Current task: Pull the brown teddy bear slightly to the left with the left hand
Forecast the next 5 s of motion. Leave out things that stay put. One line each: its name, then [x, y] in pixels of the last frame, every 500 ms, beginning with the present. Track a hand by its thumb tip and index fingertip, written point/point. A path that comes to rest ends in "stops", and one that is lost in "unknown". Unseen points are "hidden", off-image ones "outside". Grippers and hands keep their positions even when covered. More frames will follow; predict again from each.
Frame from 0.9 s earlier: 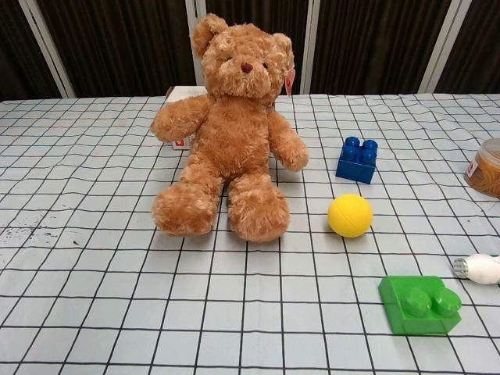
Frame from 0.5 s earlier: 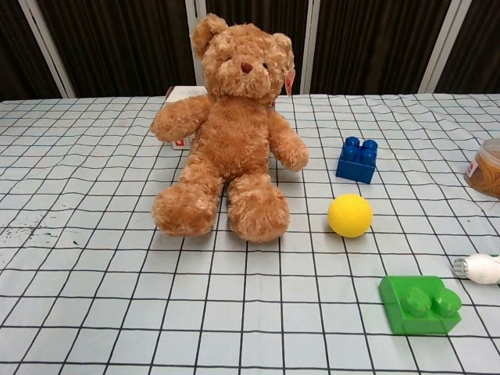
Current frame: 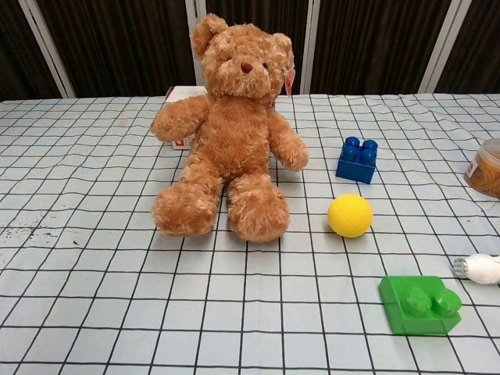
brown teddy bear: [231, 134] [231, 134] [231, 134] [231, 134] [231, 134] [237, 134] [230, 135] [226, 135] [213, 138] [210, 139] [224, 135]
left robot hand: outside outside [121, 100]/[123, 87] [155, 115]/[156, 99] [180, 121]/[175, 102] [193, 115]/[184, 102] [182, 117]/[173, 106] [174, 112]/[164, 102] [162, 121]/[152, 110] [162, 131]/[154, 119] [174, 112]/[162, 99]

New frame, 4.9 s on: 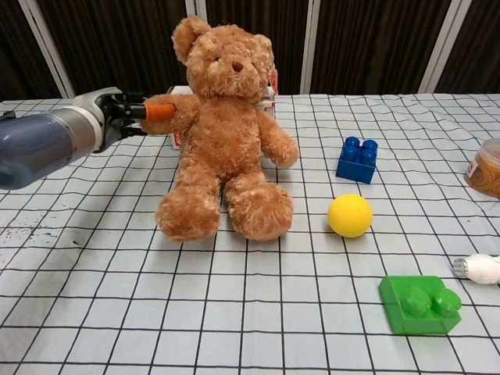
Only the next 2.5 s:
brown teddy bear: [225, 135] [219, 137] [210, 137] [202, 136] stops
left robot hand: [174, 111]/[162, 98] [171, 117]/[160, 103] [166, 117]/[154, 102] [164, 118]/[151, 103] [156, 115]/[145, 94] [79, 111]/[72, 78]

